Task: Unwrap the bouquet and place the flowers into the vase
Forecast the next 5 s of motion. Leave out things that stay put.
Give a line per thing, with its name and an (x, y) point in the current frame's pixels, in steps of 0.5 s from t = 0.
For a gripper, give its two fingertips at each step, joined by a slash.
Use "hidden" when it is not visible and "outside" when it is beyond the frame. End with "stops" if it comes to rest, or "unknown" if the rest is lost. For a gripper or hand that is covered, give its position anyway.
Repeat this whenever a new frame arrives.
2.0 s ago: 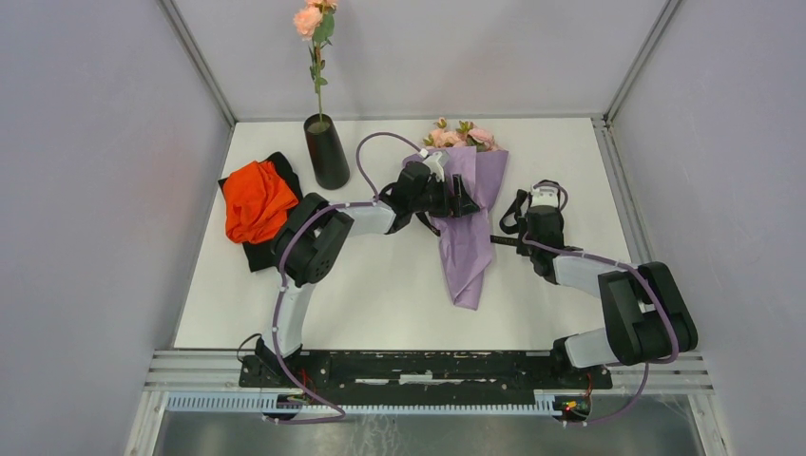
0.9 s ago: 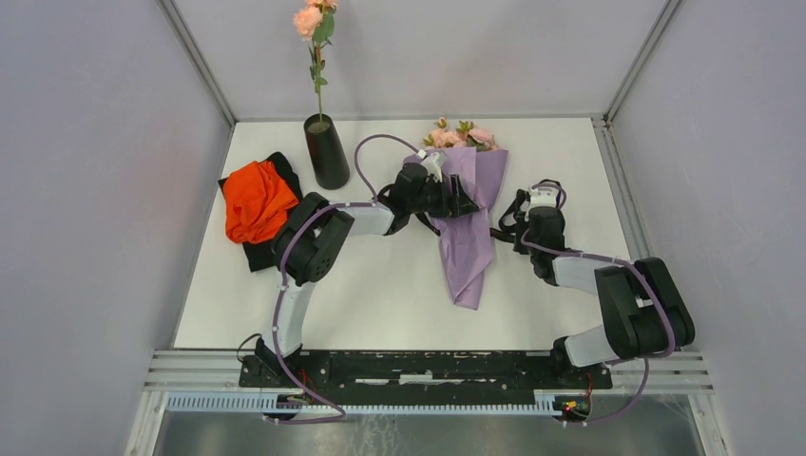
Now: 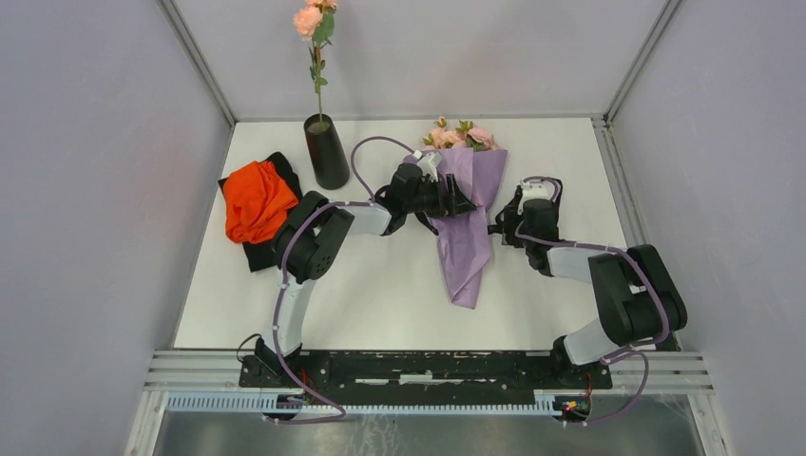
black ribbon: (485, 222) (486, 222) (489, 221) (495, 221) (506, 221) (518, 222) (529, 223) (535, 221) (547, 215) (557, 209) (561, 209)
robot's left gripper: (455, 208)/(475, 207) (455, 208)/(474, 207) (455, 208)/(473, 207) (455, 208)/(473, 207) (455, 209)/(473, 208) (454, 210)/(472, 209) (455, 210)/(472, 209) (454, 210)/(472, 208) (448, 211)/(465, 210) (446, 212)/(466, 212) (444, 175)/(470, 182)
robot's right gripper: (503, 231)/(521, 230) (514, 233)/(514, 233) (526, 235)/(526, 235) (537, 236)/(537, 236) (577, 183)/(577, 183) (603, 171)/(603, 171) (519, 210)/(541, 211) (513, 226)/(513, 226) (540, 214)/(540, 214) (554, 200)/(554, 200) (501, 193)/(503, 193)

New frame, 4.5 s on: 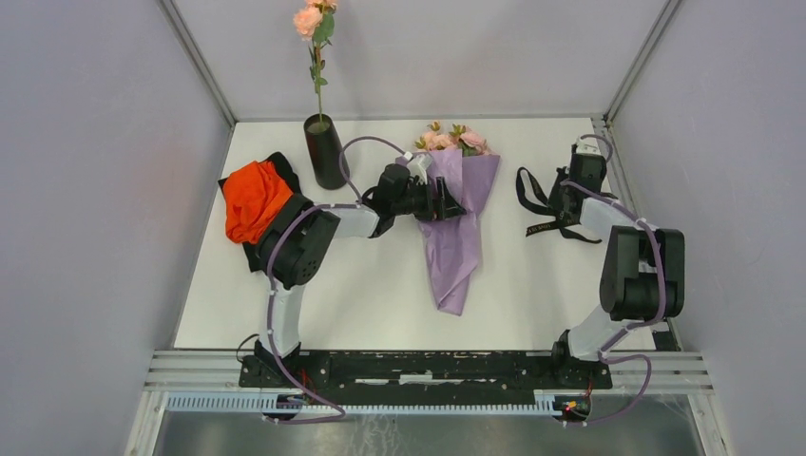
purple and pink wrapping paper: (452, 223) (451, 224) (449, 225) (440, 229) (427, 233) stops
robot's left gripper: (446, 211)/(466, 212) (443, 175)/(469, 182) (388, 180)/(421, 183) (352, 176)/(387, 172) (369, 187)/(403, 183) (378, 179)/(409, 175) (398, 179)/(429, 177) (422, 193)/(448, 191) (387, 230)/(416, 224) (418, 226)/(418, 226) (478, 222)/(478, 222)
robot's right gripper: (554, 199)/(554, 199) (501, 193)/(502, 193) (441, 211)/(442, 210) (398, 226)/(399, 225) (398, 238)/(399, 237) (409, 217)/(411, 216) (426, 219)/(438, 214) (468, 221)/(489, 215) (478, 195)/(504, 191) (491, 193)/(518, 191) (509, 186)/(537, 184)

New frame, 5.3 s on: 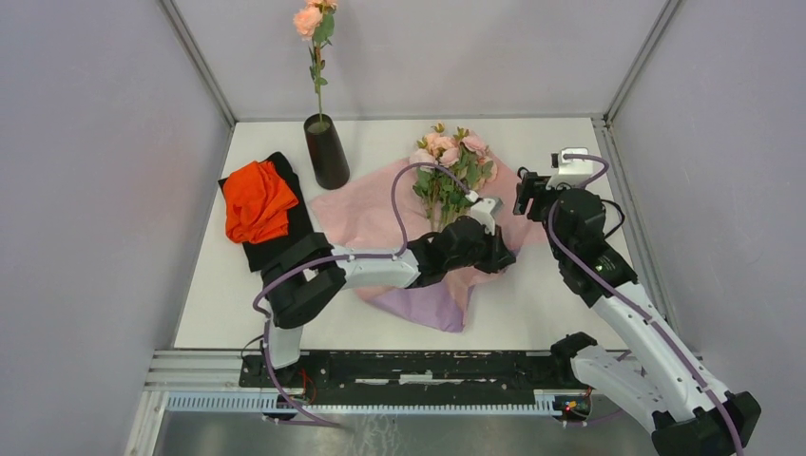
purple and pink wrapping paper: (426, 236) (429, 234) (433, 238) (435, 238) (437, 238) (437, 238) (434, 238) (431, 235) (439, 232) stops
robot's left gripper: (514, 258)/(514, 258) (498, 262)/(527, 277) (470, 236)/(502, 252) (454, 258)/(485, 273) (448, 255)/(479, 271) (444, 252)/(475, 268) (440, 250)/(472, 265) (433, 246)/(465, 259) (424, 240)/(456, 251) (420, 247)/(450, 255) (434, 295)/(463, 308)
robot's right gripper: (519, 183)/(549, 183) (514, 183)/(546, 182) (515, 199)/(550, 201) (532, 220)/(571, 230) (529, 251)/(565, 263) (519, 256)/(543, 263) (528, 255)/(528, 255) (526, 231)/(526, 231) (520, 214)/(540, 220) (535, 194)/(560, 201) (524, 207)/(548, 212)

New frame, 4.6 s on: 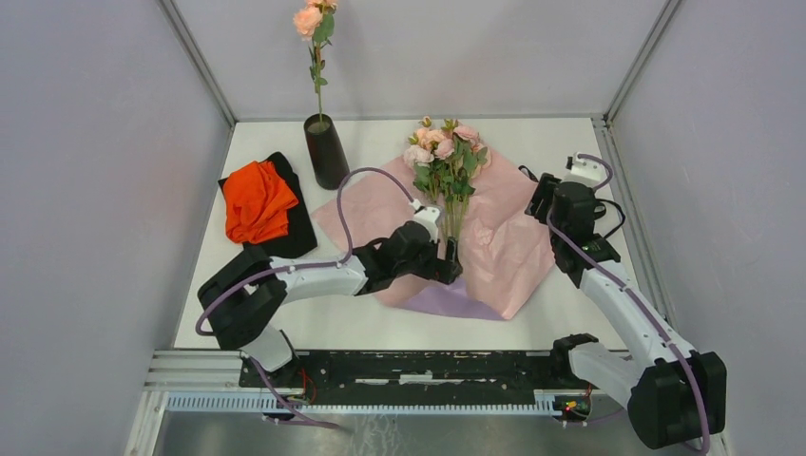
purple and pink wrapping paper: (443, 233) (445, 234) (447, 236) (449, 237) (449, 239) (450, 241) (450, 244) stops
robot's left gripper: (432, 260)/(461, 270) (425, 303)/(454, 315) (404, 341)/(432, 354) (407, 353)/(434, 368) (397, 285)/(430, 300) (386, 265)/(424, 273) (377, 244)/(415, 248) (389, 250)/(426, 256) (379, 245)/(413, 245) (388, 235)/(419, 229) (384, 231)/(412, 222)
robot's right gripper: (535, 194)/(559, 201) (522, 207)/(545, 212) (514, 205)/(537, 209) (488, 215)/(511, 215) (458, 240)/(480, 236) (450, 306)/(470, 298) (445, 320)/(465, 310) (437, 328)/(457, 316) (454, 264)/(477, 258) (445, 200)/(454, 198) (429, 212)/(443, 207)

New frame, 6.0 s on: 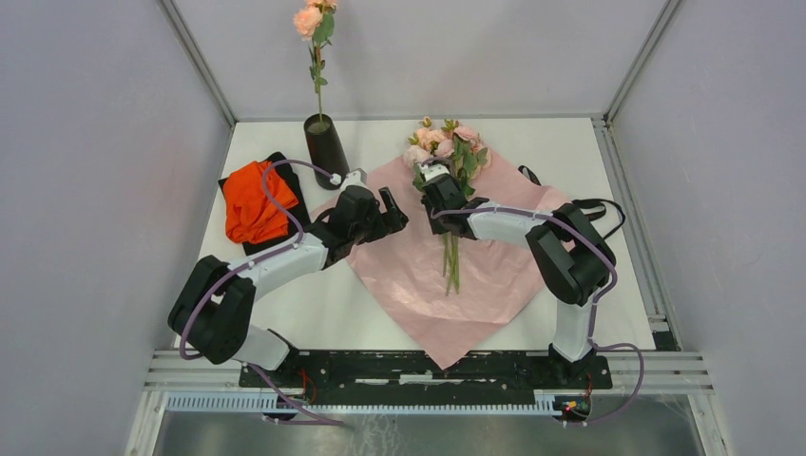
pale pink flower stem: (433, 195) (428, 191) (423, 188) (417, 179) (416, 178) (423, 173) (419, 160) (392, 116) (335, 60) (297, 39) (288, 26)
robot's left gripper: (378, 228)/(405, 218) (379, 228)/(406, 218) (393, 220)/(417, 212) (422, 199)/(437, 197) (427, 196)/(434, 195) (436, 191)/(437, 191) (434, 192)/(434, 192) (410, 150)/(410, 150) (349, 88)/(349, 88) (305, 49)/(305, 49) (291, 39)/(291, 39)
robot's right gripper: (435, 223)/(441, 221) (439, 223)/(439, 223) (435, 205)/(435, 205) (433, 209)/(433, 209) (433, 211)/(433, 211) (436, 211)/(436, 211) (430, 214)/(444, 206) (446, 209)/(465, 200) (448, 225)/(466, 216) (449, 231)/(467, 222) (449, 232)/(466, 223)

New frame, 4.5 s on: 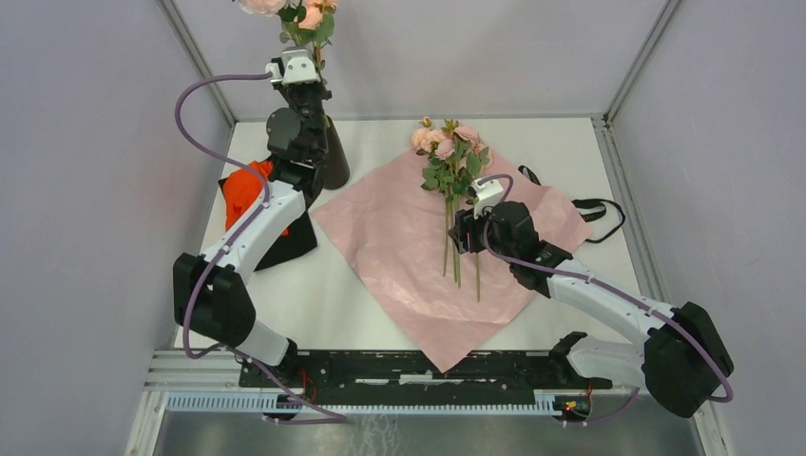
pale pink flower stem: (295, 38) (287, 25) (291, 34) (295, 46) (299, 61) (296, 75) stops
pink flower stem: (475, 202) (475, 202) (475, 202) (475, 202) (475, 202) (475, 202) (475, 202) (475, 202) (474, 198) (472, 177) (470, 155)
robot's left gripper: (304, 48)/(304, 48) (291, 40)/(291, 40) (294, 49)/(294, 49) (300, 72)/(300, 72) (305, 81)/(305, 81) (292, 91)/(323, 85) (291, 107)/(321, 101) (297, 119)/(327, 114) (358, 162)/(386, 163) (367, 167)/(395, 168) (406, 173)/(428, 174)
robot's right gripper: (449, 231)/(467, 222) (449, 232)/(466, 223) (449, 233)/(466, 224) (450, 236)/(468, 228) (452, 239)/(468, 231) (451, 241)/(468, 233) (449, 235)/(466, 228) (457, 226)/(476, 221) (471, 223)/(479, 222) (475, 221)/(475, 221) (477, 184)/(477, 184)

